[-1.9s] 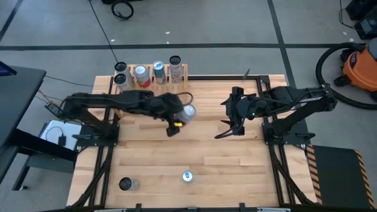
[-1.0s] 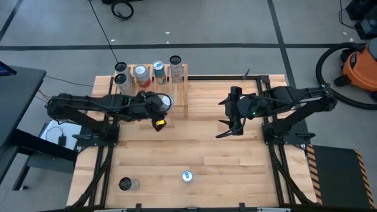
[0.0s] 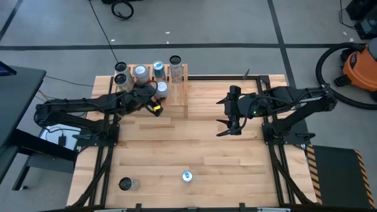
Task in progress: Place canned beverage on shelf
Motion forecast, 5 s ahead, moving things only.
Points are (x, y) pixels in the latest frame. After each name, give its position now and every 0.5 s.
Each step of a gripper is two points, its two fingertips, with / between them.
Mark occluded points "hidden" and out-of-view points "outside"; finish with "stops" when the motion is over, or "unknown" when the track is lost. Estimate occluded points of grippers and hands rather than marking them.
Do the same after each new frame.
robot's right gripper: (216, 120)/(217, 104) (216, 120)/(217, 104) (216, 120)/(217, 104) (216, 120)/(217, 104) (215, 120)/(216, 104) (210, 118)/(211, 101) (206, 115)/(207, 98) stops

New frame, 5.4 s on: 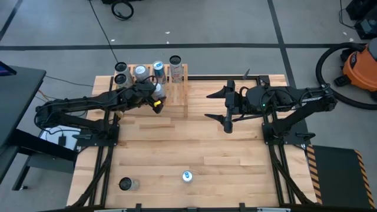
robot's left gripper: (156, 87)/(166, 97) (156, 83)/(167, 94) (154, 77)/(165, 89) (159, 84)/(165, 100) (161, 92)/(165, 109) (161, 99)/(162, 118) (154, 103)/(154, 122) (149, 99)/(150, 118) stops
robot's right gripper: (205, 114)/(206, 97) (205, 114)/(206, 97) (205, 114)/(206, 97) (205, 114)/(206, 97) (203, 113)/(205, 95) (195, 104)/(198, 87) (174, 97)/(178, 82) (163, 95)/(167, 81) (157, 92)/(162, 78) (156, 93)/(160, 80) (155, 94)/(158, 81)

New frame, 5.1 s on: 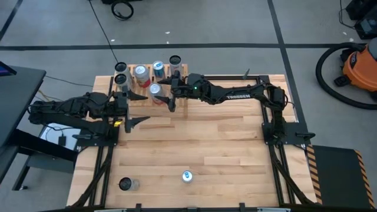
white and red beverage can: (157, 94) (157, 94) (156, 94) (156, 94) (154, 94) (151, 92) (150, 95) (150, 98) (150, 98) (150, 95) (150, 94)
robot's right gripper: (154, 96)/(157, 82) (155, 96)/(158, 81) (155, 97)/(158, 82) (154, 96)/(157, 84) (149, 96)/(152, 83) (148, 97)/(150, 87) (147, 101)/(149, 89) (148, 103)/(151, 87) (152, 104)/(156, 89) (152, 99)/(156, 84) (152, 99)/(155, 84)

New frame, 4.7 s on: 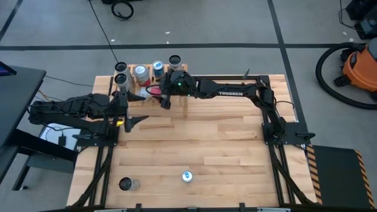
white and red beverage can: (150, 94) (150, 94) (151, 98) (152, 101) stops
robot's left gripper: (146, 99)/(149, 116) (145, 100)/(149, 116) (145, 99)/(150, 114) (140, 95)/(147, 109) (143, 96)/(150, 110) (151, 97)/(157, 110) stops
robot's right gripper: (152, 97)/(156, 81) (151, 99)/(154, 84) (151, 100)/(153, 85) (152, 102)/(154, 87) (155, 108)/(154, 93) (157, 110)/(156, 94) stops

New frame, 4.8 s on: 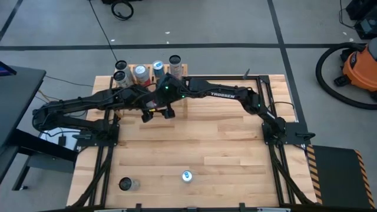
white and red beverage can: (153, 102) (153, 102) (153, 103) (153, 103) (152, 102) (151, 98) (151, 87) (144, 77) (156, 56) (173, 38) (198, 30)
robot's left gripper: (151, 96)/(157, 110) (151, 96)/(157, 109) (151, 96)/(157, 110) (151, 96)/(157, 110) (150, 94)/(156, 108) (147, 93)/(152, 108) (146, 100)/(146, 116) (141, 98)/(141, 115) (136, 98)/(136, 116) stops
robot's right gripper: (155, 112)/(152, 97) (157, 111)/(153, 96) (156, 108)/(154, 96) (157, 109)/(154, 97) (157, 107)/(156, 95) (156, 103)/(156, 91) (157, 90)/(161, 78) (147, 85)/(151, 73) (152, 66)/(159, 53) (172, 43)/(180, 30) (197, 38)/(205, 26)

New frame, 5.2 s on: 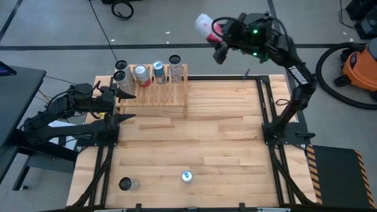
white and red beverage can: (210, 29) (226, 42) (215, 61) (202, 72) (188, 82) (181, 90) (178, 92) stops
robot's right gripper: (208, 38)/(216, 26) (222, 50)/(231, 40) (212, 68)/(219, 59) (198, 81)/(203, 72) (185, 91)/(189, 81) (179, 97)/(183, 86) (176, 99)/(179, 88) (176, 99)/(180, 89) (176, 98)/(180, 88) (176, 99)/(180, 89) (176, 101)/(180, 91)

